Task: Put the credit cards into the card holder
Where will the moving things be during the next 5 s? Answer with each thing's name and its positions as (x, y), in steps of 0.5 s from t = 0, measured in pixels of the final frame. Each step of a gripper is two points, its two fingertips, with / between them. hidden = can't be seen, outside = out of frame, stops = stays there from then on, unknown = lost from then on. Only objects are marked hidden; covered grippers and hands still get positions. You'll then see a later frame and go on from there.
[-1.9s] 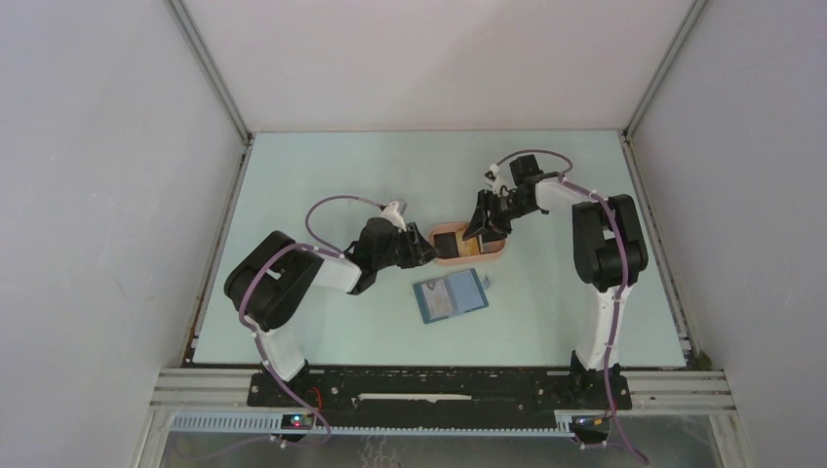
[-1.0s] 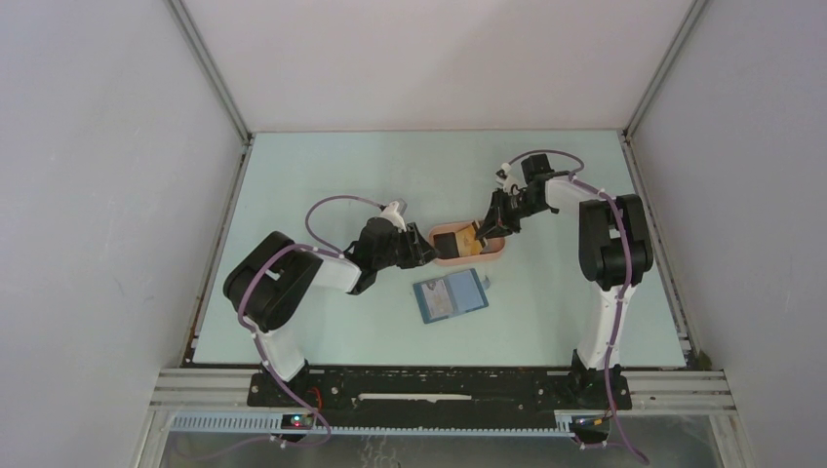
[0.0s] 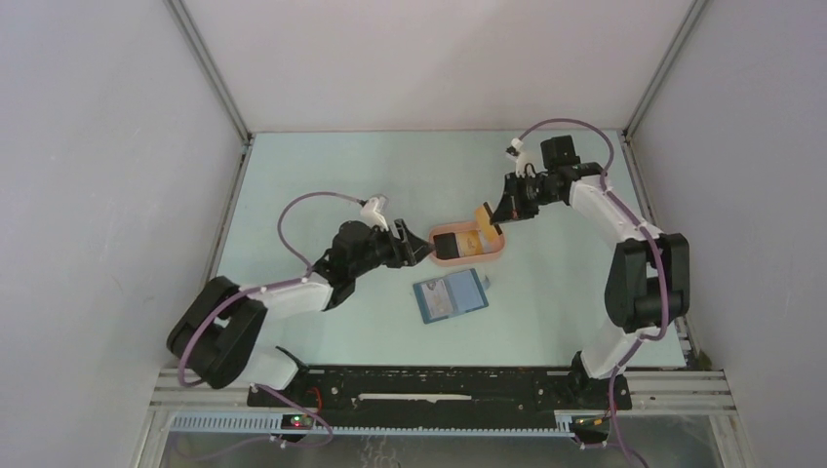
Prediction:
orange card with black stripe: (488, 221) (478, 233) (459, 247) (458, 247) (454, 244) (442, 277) (439, 298) (440, 304) (438, 309) (432, 304) (427, 304)
robot's left gripper: (417, 247)/(433, 247) (426, 255)/(437, 260) (443, 254)/(448, 258) (453, 250)/(454, 251) (449, 247)/(449, 247) (436, 278)/(436, 278) (435, 297)/(435, 297) (435, 304)/(435, 304) (434, 307)/(434, 307) (426, 302)/(426, 302) (422, 304)/(422, 304)
robot's right gripper: (493, 221)/(493, 221) (482, 233)/(482, 233) (466, 247)/(466, 247) (463, 247)/(463, 247) (467, 253)/(467, 245) (476, 259)/(481, 249) (470, 291)/(475, 279) (479, 293)/(485, 281) (476, 295)/(482, 283) (468, 302)/(472, 289) (465, 304)/(469, 291)

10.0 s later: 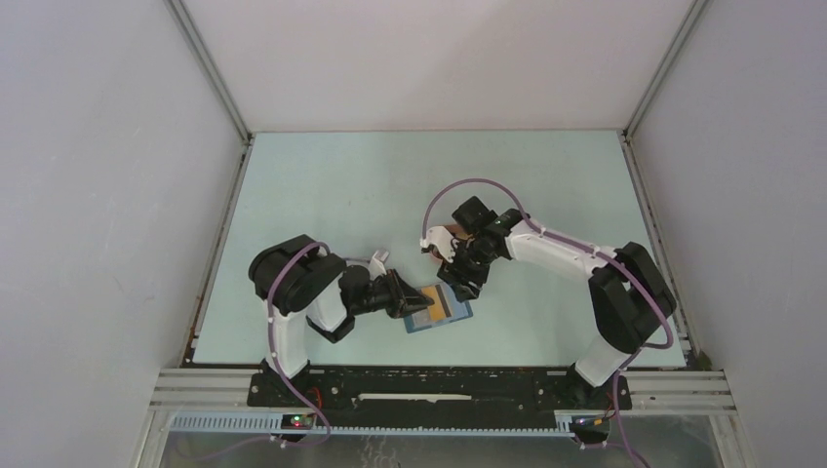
robot's right gripper: (459, 300)/(464, 282) (439, 313)/(439, 313) (418, 316)/(418, 316) (420, 313)/(420, 313) (422, 308)/(422, 308) (439, 303)/(439, 303) (445, 297)/(445, 297) (451, 297)/(451, 297) (452, 300)/(452, 300) (453, 296)/(453, 296) (461, 285)/(463, 266)

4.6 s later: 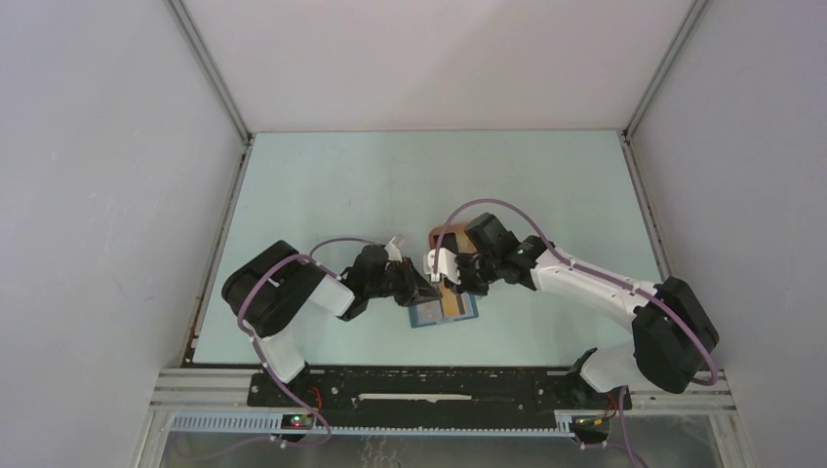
robot's left gripper: (441, 295)/(441, 295) (427, 282)/(430, 281) (379, 242)/(405, 251) (382, 281)/(402, 284) (400, 289)/(411, 290) (419, 302)/(423, 303) (432, 300)/(434, 300) (434, 299)/(436, 299) (438, 298)/(439, 298) stops
robot's right gripper: (453, 290)/(453, 290) (464, 287)/(468, 256) (457, 291)/(467, 281) (453, 293)/(467, 290) stops

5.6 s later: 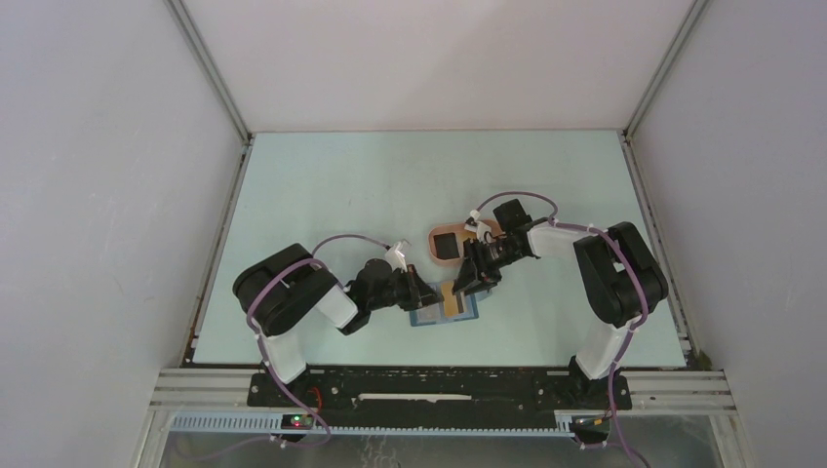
orange card with black stripe: (452, 297) (448, 296) (444, 298) (437, 299) (433, 301) stops
robot's left gripper: (443, 297)/(443, 297) (443, 297)/(443, 297) (442, 296)/(443, 295) (431, 297)/(434, 296) (420, 299)/(424, 297) (401, 292)/(408, 290) (429, 289)/(429, 289) (426, 303)/(426, 303) (415, 289)/(417, 289) (389, 251)/(415, 260) (396, 249)/(422, 256)
robot's right gripper: (453, 290)/(460, 293) (454, 292)/(456, 293) (446, 295)/(452, 298) (437, 300)/(442, 302) (440, 300)/(445, 301) (447, 295)/(450, 294) (462, 277)/(464, 271) (465, 275)/(468, 269) (469, 266)/(474, 258) (455, 227)/(469, 219) (456, 237)/(478, 234)

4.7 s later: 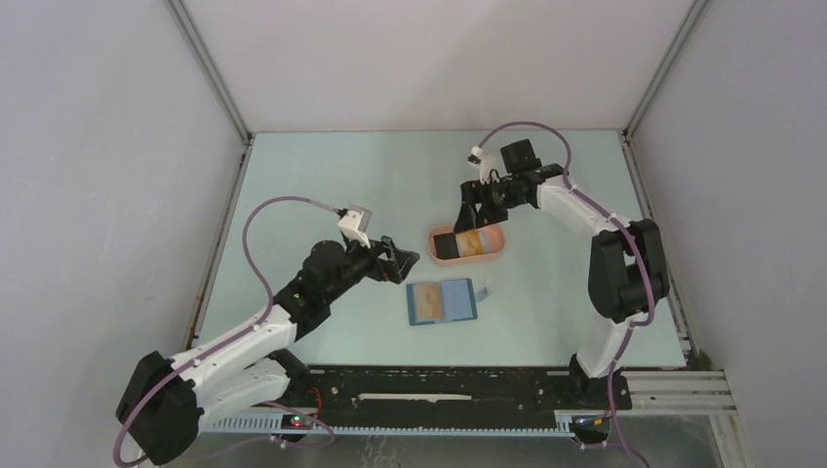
robot's left gripper: (389, 245)/(416, 254) (402, 254)/(426, 258) (413, 254)/(435, 256) (423, 252)/(438, 253) (425, 252)/(438, 253) (424, 253)/(437, 254) (424, 253)/(437, 254) (425, 252)/(438, 253) (423, 245)/(437, 246) (419, 237)/(433, 239) (414, 242)/(429, 243)
robot's right gripper: (455, 231)/(471, 227) (457, 237)/(480, 234) (457, 240)/(480, 239) (453, 239)/(474, 240) (454, 236)/(472, 240) (451, 236)/(466, 240) (452, 240)/(464, 243) (451, 251)/(460, 254) (456, 246)/(464, 249) (459, 243)/(465, 246) (464, 243)/(468, 245)

